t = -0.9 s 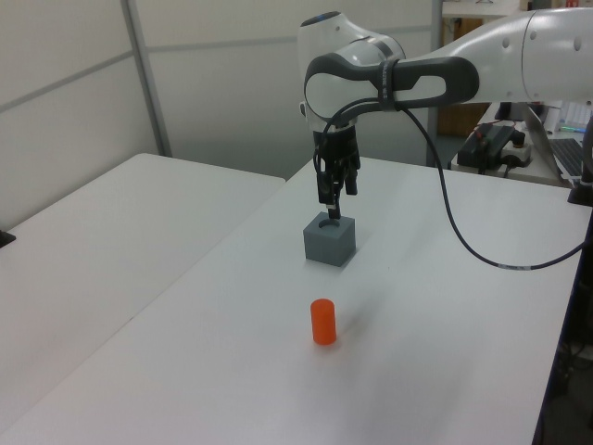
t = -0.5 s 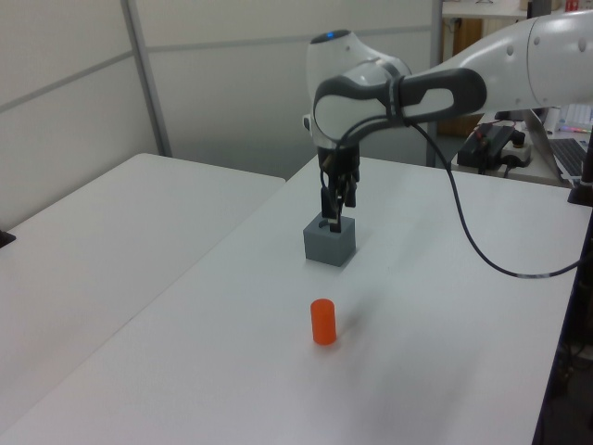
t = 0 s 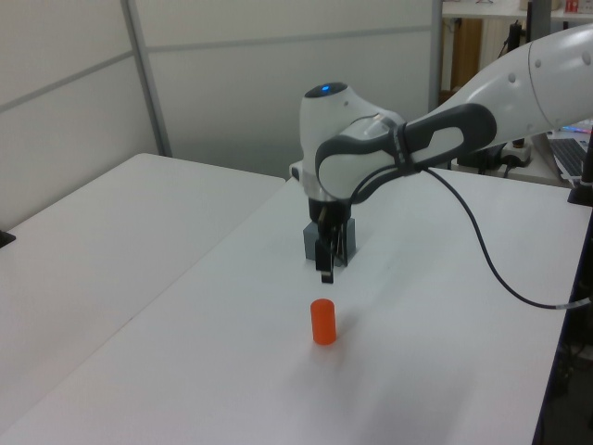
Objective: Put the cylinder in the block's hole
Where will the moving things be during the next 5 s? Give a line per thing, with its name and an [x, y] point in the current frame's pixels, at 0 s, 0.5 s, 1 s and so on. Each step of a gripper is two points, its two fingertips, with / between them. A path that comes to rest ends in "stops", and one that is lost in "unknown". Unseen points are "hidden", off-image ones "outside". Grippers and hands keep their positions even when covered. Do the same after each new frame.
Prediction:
orange cylinder: [323, 322] [323, 322] [319, 321] [311, 323] [309, 324] [309, 324] [309, 320] [309, 253] [324, 220] [331, 208] [328, 211]
gripper: [337, 253]/[328, 280] [333, 286]/[328, 316] [334, 302]/[332, 320] [329, 320]/[329, 322] [323, 304]/[321, 323] [315, 297]/[312, 326] [313, 306]/[311, 323] [315, 242]/[308, 257] [342, 200]/[331, 212] stops

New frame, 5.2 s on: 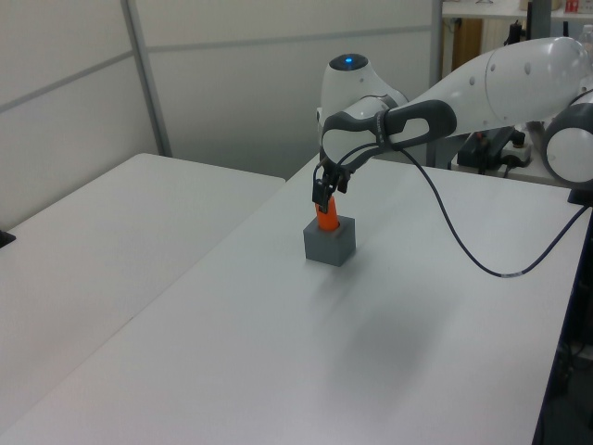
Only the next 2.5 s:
gripper: [341, 193]/[325, 211] [341, 183]/[321, 205] [339, 194]/[321, 218] [334, 206]/[318, 231] [331, 213]/[314, 236] [331, 213]/[314, 236]

